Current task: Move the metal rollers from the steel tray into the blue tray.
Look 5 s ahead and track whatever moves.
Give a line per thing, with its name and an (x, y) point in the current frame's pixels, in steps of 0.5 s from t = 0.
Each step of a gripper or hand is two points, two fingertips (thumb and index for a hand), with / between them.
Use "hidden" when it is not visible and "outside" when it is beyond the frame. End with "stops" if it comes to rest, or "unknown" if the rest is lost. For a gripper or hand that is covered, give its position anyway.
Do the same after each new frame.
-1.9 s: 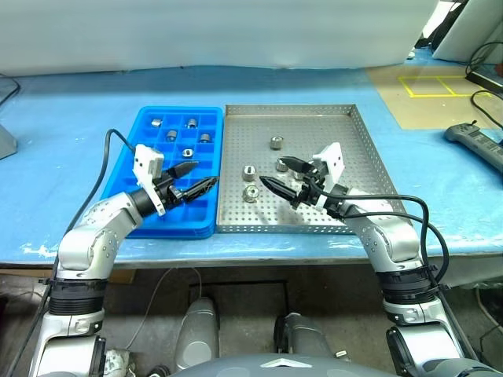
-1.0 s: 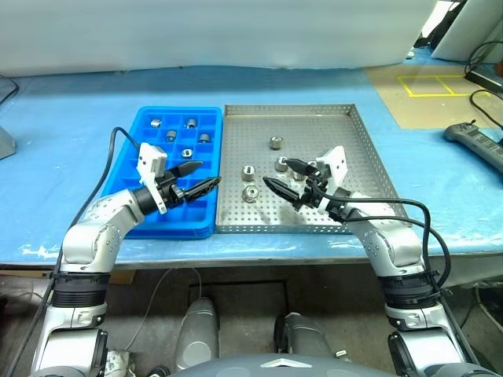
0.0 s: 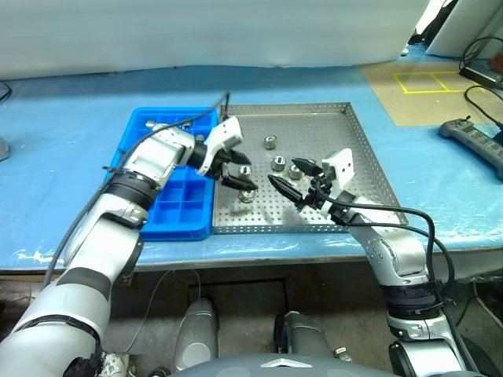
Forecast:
metal roller: (247, 195) (244, 192) (241, 192) (234, 190) (222, 173) (166, 170) (140, 178) (139, 179) (137, 182) (124, 188) (119, 193)
metal roller: (244, 173) hidden hidden hidden (240, 174) (248, 174) (258, 172) (259, 172) (260, 171) (250, 172) (244, 172)
left gripper: (251, 163)/(258, 188) (252, 185)/(257, 211) (248, 188)/(251, 203) (240, 184)/(243, 200) (231, 168)/(234, 181) (175, 163)/(182, 174) (142, 171)/(155, 177) (131, 170)/(152, 174) (178, 136)/(195, 147) (227, 146)/(240, 159) (243, 164)/(254, 177)
right gripper: (292, 159)/(268, 176) (304, 164)/(277, 177) (307, 166)/(279, 179) (301, 161)/(275, 176) (283, 154)/(264, 177) (241, 169)/(233, 199) (228, 160)/(220, 190) (227, 158)/(218, 189) (242, 158)/(230, 186) (268, 165)/(251, 189) (307, 186)/(288, 206)

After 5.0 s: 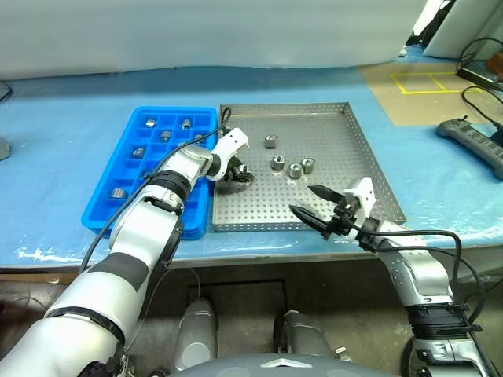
metal roller: (244, 172) (238, 174) (228, 159) (191, 176) (150, 171) (150, 162) (163, 157) (167, 161) (160, 164) (154, 167) (150, 169)
metal roller: (277, 163) (272, 163) (273, 162) (280, 162) hidden hidden (303, 163) (298, 162) (289, 161) (281, 160) (277, 159)
left gripper: (243, 164)/(254, 177) (240, 169)/(249, 178) (236, 155)/(242, 165) (201, 172)/(207, 180) (154, 164)/(167, 169) (150, 155)/(165, 159) (162, 151)/(176, 155) (187, 148)/(207, 153) (227, 145)/(244, 155) (267, 143)/(282, 156) (276, 150)/(290, 160)
right gripper: (307, 186)/(288, 206) (292, 184)/(273, 204) (291, 182)/(277, 207) (262, 160)/(251, 192) (240, 162)/(231, 192) (236, 166)/(227, 196) (238, 168)/(228, 197) (251, 166)/(238, 193) (272, 161)/(254, 186) (292, 157)/(270, 178) (298, 159)/(274, 177)

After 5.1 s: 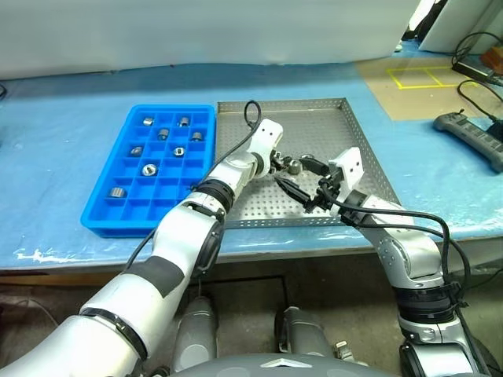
metal roller: (117, 192) (116, 194) (115, 195) (112, 196) (110, 198) (110, 198) (110, 198) hidden hidden (149, 176) hidden
metal roller: (149, 170) (148, 170) (147, 172) (145, 173) (142, 174) (144, 173) (188, 115) (229, 154) (239, 154) hidden (249, 153)
metal roller: (277, 159) (276, 159) (277, 160) (277, 160) (277, 161) (275, 160) (252, 133) (204, 134) (153, 148) (151, 142) (162, 152)
left gripper: (277, 152)/(290, 161) (272, 156)/(284, 164) (271, 159)/(282, 166) (272, 160)/(283, 166) (273, 161)/(284, 166) (272, 156)/(281, 161) (250, 130)/(264, 136) (197, 128)/(215, 138) (145, 146)/(167, 152) (142, 142)/(163, 143) (154, 150)/(172, 152)
right gripper: (299, 159)/(274, 177) (298, 161)/(274, 180) (299, 163)/(274, 180) (300, 167)/(275, 183) (302, 170)/(277, 186) (302, 168)/(277, 184) (292, 145)/(267, 166) (251, 137)/(236, 170) (216, 144)/(205, 177) (213, 137)/(200, 168) (225, 137)/(210, 166)
human hand: outside outside outside outside (89, 159)/(99, 159) (146, 174)/(150, 170) (185, 112)/(189, 108) (140, 124)/(145, 119) outside outside outside

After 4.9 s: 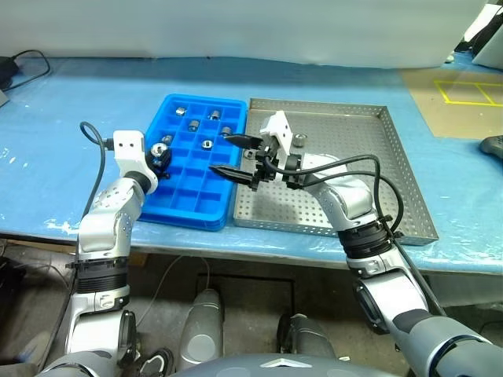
metal roller: (250, 153) (247, 152) (243, 152) (236, 152) (230, 154) (231, 154) (229, 155) (226, 154) (227, 154) (229, 154) (232, 147)
metal roller: (160, 151) (170, 157) hidden hidden hidden hidden hidden hidden hidden hidden hidden
left gripper: (152, 149)/(169, 152) (161, 154)/(183, 154) (180, 137)/(205, 141) (212, 124)/(229, 140) (231, 133)/(235, 158) (235, 139)/(239, 159) (230, 145)/(232, 160) (224, 146)/(225, 160) (223, 147)/(225, 159) (222, 149)/(225, 159) (224, 142)/(228, 152)
right gripper: (223, 137)/(209, 167) (230, 134)/(214, 162) (252, 127)/(233, 153) (283, 125)/(259, 147) (288, 135)/(263, 155) (278, 140)/(254, 161) (283, 142)/(259, 161) (283, 138)/(259, 159) (283, 142)/(258, 162) (282, 146)/(258, 166) (275, 145)/(252, 166)

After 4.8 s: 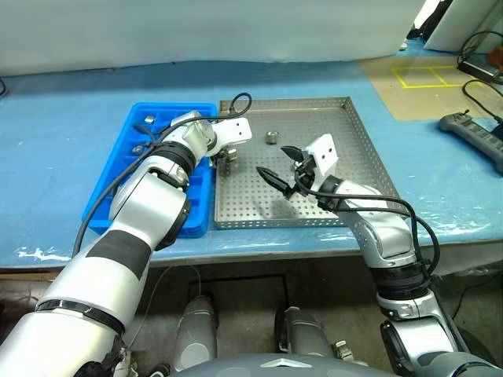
metal roller: hidden hidden hidden (136, 179) hidden (149, 174) hidden hidden hidden hidden hidden
metal roller: (230, 154) (234, 138) (214, 124) (164, 127) (151, 174) (157, 185) hidden hidden hidden (143, 205) (145, 203)
metal roller: hidden hidden (161, 163) (174, 158) (186, 154) (184, 156) hidden hidden hidden hidden hidden
left gripper: (222, 149)/(226, 159) (226, 132)/(231, 142) (205, 121)/(211, 130) (155, 130)/(163, 136) (146, 179)/(152, 182) (148, 190)/(156, 192) (189, 172)/(198, 178) (230, 153)/(240, 164) (234, 139)/(245, 151) (211, 129)/(223, 140) (205, 133)/(219, 143)
right gripper: (281, 148)/(256, 167) (267, 140)/(245, 163) (245, 139)/(228, 166) (214, 146)/(204, 178) (206, 151)/(199, 184) (208, 152)/(200, 184) (249, 148)/(233, 173) (289, 145)/(265, 162) (304, 137)/(278, 148) (290, 119)/(268, 128) (271, 120)/(252, 130)

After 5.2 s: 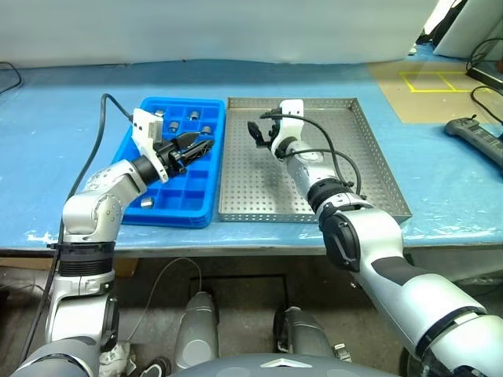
metal roller: (147, 203) (149, 201) (149, 213) (150, 210) (150, 207) (149, 207) (150, 205) (150, 205) (150, 205) hidden hidden
left gripper: (200, 133)/(214, 141) (205, 137)/(219, 145) (211, 136)/(221, 142) (213, 137)/(225, 143) (213, 136)/(226, 144) (213, 137)/(227, 145) (214, 137)/(228, 145) (215, 139)/(229, 146) (218, 141)/(232, 148) stops
right gripper: (267, 114)/(249, 123) (317, 62)/(284, 67) (325, 67)/(290, 71) (327, 80)/(294, 83) (304, 104)/(276, 108) (288, 120)/(266, 132) (279, 121)/(264, 134) (272, 125)/(262, 137) (270, 129)/(262, 140) (270, 114)/(261, 124) (274, 129)/(267, 141)
human hand: outside outside outside outside outside outside (4, 172)/(2, 196) (1, 175)/(1, 199) (5, 177)/(3, 199) outside (19, 123)/(19, 135)

